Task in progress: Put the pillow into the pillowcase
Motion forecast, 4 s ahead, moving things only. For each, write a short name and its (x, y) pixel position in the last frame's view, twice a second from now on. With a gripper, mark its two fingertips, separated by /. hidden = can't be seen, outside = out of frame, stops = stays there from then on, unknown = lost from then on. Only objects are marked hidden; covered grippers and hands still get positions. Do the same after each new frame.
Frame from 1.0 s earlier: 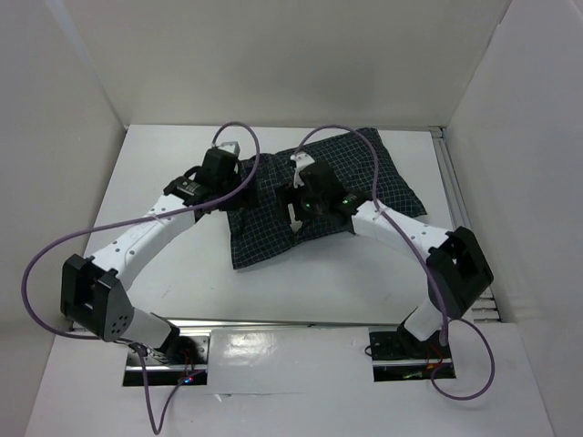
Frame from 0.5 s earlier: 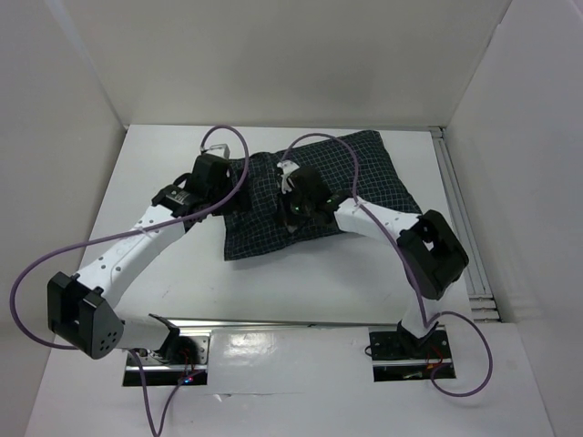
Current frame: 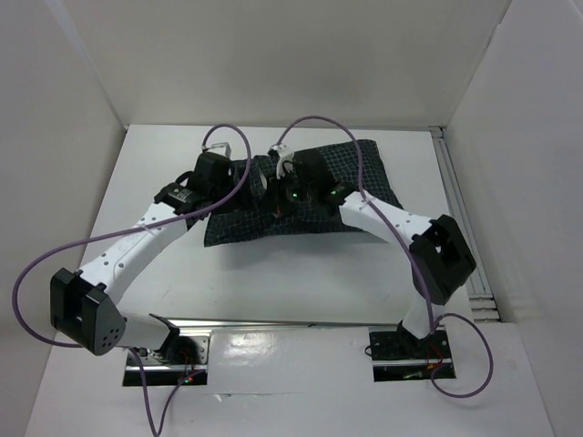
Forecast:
dark checked pillowcase: (305, 194) (297, 200) (299, 200) (307, 187) (329, 147) (405, 119) (299, 206) (279, 224) (280, 224)
white pillow: (314, 191) (308, 197) (309, 197) (315, 184) (329, 146) (415, 123) hidden hidden hidden
robot's left gripper: (220, 204)/(251, 201) (225, 207)/(254, 204) (246, 198)/(275, 198) (225, 199)/(254, 196) (226, 191)/(255, 187) (223, 183)/(252, 178) (169, 194)/(198, 179) (158, 190)/(186, 173) (180, 201)/(209, 188)
robot's right gripper: (260, 204)/(261, 204) (307, 171)/(332, 168) (393, 178)/(409, 188) (380, 194)/(380, 194) (374, 102)/(374, 102) outside (222, 243)/(233, 223) (263, 157)/(287, 146) (348, 162)/(375, 169)

